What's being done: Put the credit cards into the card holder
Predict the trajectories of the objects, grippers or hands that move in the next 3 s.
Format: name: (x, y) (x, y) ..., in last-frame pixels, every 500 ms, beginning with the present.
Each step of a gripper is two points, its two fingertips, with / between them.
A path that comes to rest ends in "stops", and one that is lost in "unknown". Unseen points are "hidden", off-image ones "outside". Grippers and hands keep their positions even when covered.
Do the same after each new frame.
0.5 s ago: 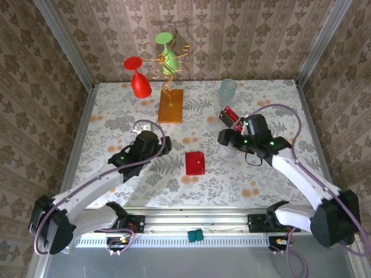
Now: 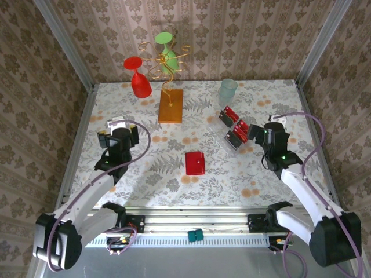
clear card stand with cards: (230, 129) (228, 127) (227, 126) (227, 126) (226, 126) (223, 126) (223, 126)
robot's left gripper: (106, 131)/(129, 127) (105, 138)/(126, 136) (109, 133)/(130, 132) (111, 132)/(131, 132) stops
robot's right gripper: (255, 126)/(277, 132) (257, 127)/(278, 132) (253, 124)/(275, 127) (277, 120)/(297, 129) (264, 126)/(284, 133) (248, 128)/(267, 129) (247, 127)/(266, 127)

